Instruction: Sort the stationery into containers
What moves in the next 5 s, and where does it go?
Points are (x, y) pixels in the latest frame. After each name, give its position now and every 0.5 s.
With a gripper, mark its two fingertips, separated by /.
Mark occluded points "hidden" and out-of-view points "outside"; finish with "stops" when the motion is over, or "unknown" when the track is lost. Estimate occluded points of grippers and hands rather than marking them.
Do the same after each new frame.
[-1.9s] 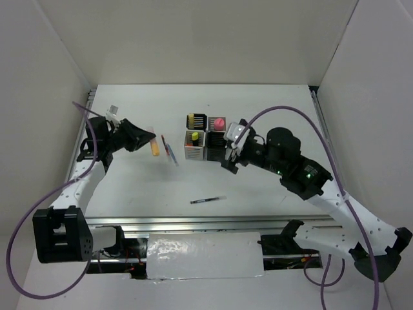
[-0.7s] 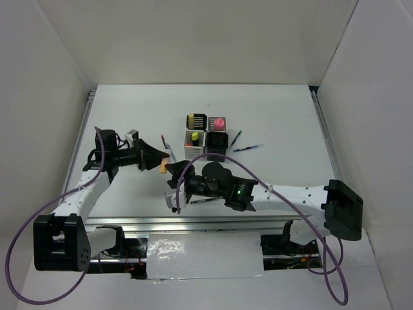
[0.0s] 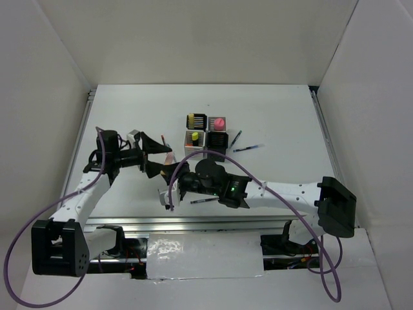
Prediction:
orange highlighter: (167, 163) (187, 101) (193, 109) (197, 116) (199, 122) (200, 126) stops
black pen: (208, 200) (208, 200) (208, 200) (208, 200) (208, 200) (208, 200) (208, 200) (208, 201) (209, 204) (210, 184) (212, 162)
robot's left gripper: (170, 167)/(171, 150) (124, 119)/(133, 108) (125, 128)/(138, 127) (130, 133)/(143, 135) (154, 150)/(163, 161) (190, 184)/(190, 198) (202, 188)/(202, 198) (205, 197)/(205, 204) (211, 204)/(211, 204) (209, 173)/(209, 173) (212, 163)/(212, 163)
robot's right gripper: (161, 172)/(160, 167) (177, 109)/(180, 104) (194, 97)/(197, 95) (194, 103)/(197, 101) (190, 107)/(201, 103) (242, 84)/(253, 82) (264, 142)/(273, 140) (276, 142)/(285, 143) (284, 147)/(293, 149) (259, 151)/(267, 150) (229, 151)/(235, 150)

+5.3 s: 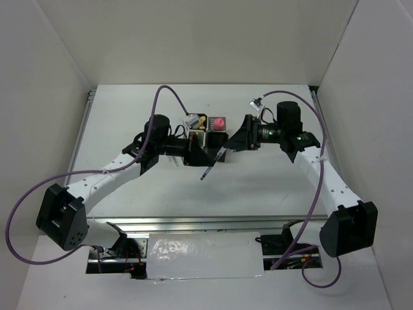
black pen: (214, 163) (216, 160) (217, 146) (219, 133) (219, 133) (218, 143) stops
red pen: (166, 148) (166, 148) (166, 148) (166, 148) (166, 148) (166, 148) (166, 148) (166, 148) (152, 154) (157, 141) (178, 166)
robot's left gripper: (213, 163)/(213, 163) (215, 161)/(215, 161) (210, 154)/(215, 160) (171, 127)/(183, 130) (142, 127)/(161, 128) (150, 130)/(162, 128) (158, 135)/(166, 134) (160, 141)/(165, 140) (152, 145)/(153, 145) (157, 130)/(158, 129) (181, 155)/(181, 154)
robot's right gripper: (224, 145)/(229, 146) (221, 141)/(221, 141) (221, 134)/(222, 134) (229, 105)/(230, 105) (218, 119)/(219, 118) (213, 123)/(221, 119) (213, 122)/(220, 117) (215, 121)/(222, 116) (215, 119)/(222, 115) (206, 136)/(211, 123) (188, 194)/(183, 182)

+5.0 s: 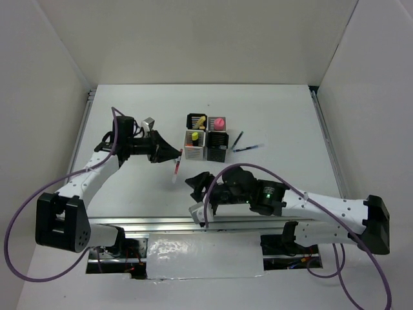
red pen: (177, 166) (178, 168) (180, 171) (182, 173) (196, 155) (223, 116) (216, 127) (217, 134) (217, 143) stops
robot's left gripper: (180, 155)/(181, 154) (182, 156)/(183, 155) (183, 160)/(184, 159) (185, 162)/(186, 161) (170, 155)/(179, 142) (151, 132)/(164, 134) (158, 142)/(165, 151) (157, 142)/(163, 152) (159, 147)/(161, 160) (169, 144)/(166, 151) (175, 148)/(171, 154)
robot's right gripper: (190, 194)/(185, 181) (182, 188)/(177, 178) (183, 187)/(178, 177) (177, 182)/(175, 178) (184, 169)/(183, 167) (219, 98)/(221, 97) (214, 112)/(216, 112) (215, 120)/(217, 120) (210, 124)/(221, 121) (224, 104)/(234, 102) (242, 98)/(253, 96)

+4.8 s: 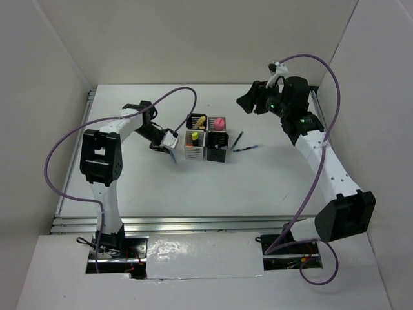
light blue pen: (172, 154) (172, 154) (168, 168) (178, 166) (186, 139) (191, 141) (198, 133) (219, 125) (218, 136) (217, 145) (217, 146)
robot's left gripper: (174, 147)/(171, 153) (174, 151)/(171, 156) (167, 167)/(166, 169) (176, 165)/(176, 167) (184, 140)/(185, 141) (189, 142)/(190, 144) (184, 134)/(194, 148) (169, 128)/(184, 137) (166, 135)/(182, 145) (170, 137)/(184, 147) (177, 139)/(188, 152)
robot's right gripper: (237, 100)/(248, 98) (252, 95)/(263, 94) (254, 93)/(265, 91) (241, 107)/(251, 102) (204, 134)/(212, 127) (189, 135)/(195, 129) (195, 128)/(196, 127) (218, 118)/(220, 117) (216, 123)/(219, 122) (226, 121)/(232, 118) (261, 130)/(266, 126)

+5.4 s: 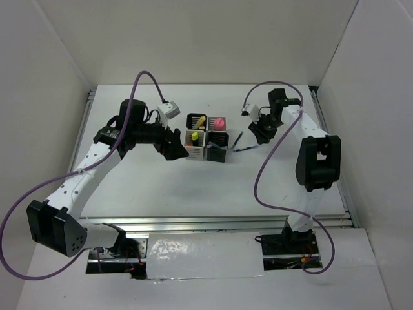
dark blue pen with clear cap: (248, 148) (248, 148) (248, 148) (249, 147) (252, 149) (251, 154) (233, 175) (222, 181) stops
robot's left gripper: (179, 141)/(189, 153) (180, 141)/(189, 154) (180, 141)/(189, 154) (180, 141)/(189, 154) (180, 140)/(190, 152) (180, 137)/(190, 150) (198, 154)/(200, 177) (206, 164)/(204, 180) (180, 147)/(194, 162) (157, 146)/(174, 154) (157, 145)/(174, 153)
robot's right gripper: (259, 144)/(261, 138) (257, 147)/(258, 141) (255, 151)/(256, 144) (254, 147)/(254, 143) (256, 149)/(256, 148) (260, 152)/(260, 152) (248, 147)/(248, 147) (252, 161)/(253, 161) (239, 165)/(245, 164) (216, 173)/(222, 171) (215, 179)/(220, 178)

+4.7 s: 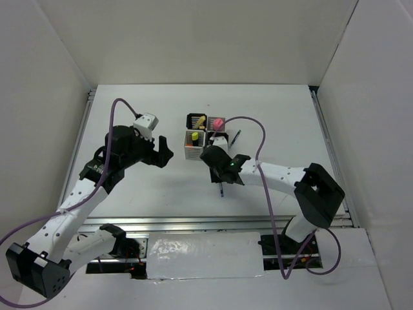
dark blue pen with clear cap: (220, 181) (220, 181) (221, 183) (222, 183) (217, 171) (206, 161) (201, 159) (198, 161) (197, 146) (208, 124) (212, 133)
robot's left gripper: (156, 145)/(173, 153) (156, 143)/(173, 150) (154, 140)/(171, 147) (158, 140)/(173, 149) (177, 152)/(188, 157) (183, 147)/(192, 147) (187, 146)/(194, 145) (192, 143)/(192, 143) (190, 123)/(190, 123) (209, 108)/(209, 108) (218, 118)/(218, 118)
robot's right gripper: (214, 176)/(219, 175) (216, 181)/(220, 181) (218, 182)/(220, 181) (225, 184)/(225, 184) (219, 174)/(219, 174) (207, 162)/(207, 162) (201, 159)/(201, 159) (198, 163)/(198, 162) (215, 140)/(231, 135) (255, 119)/(268, 121) (257, 118)/(270, 122)

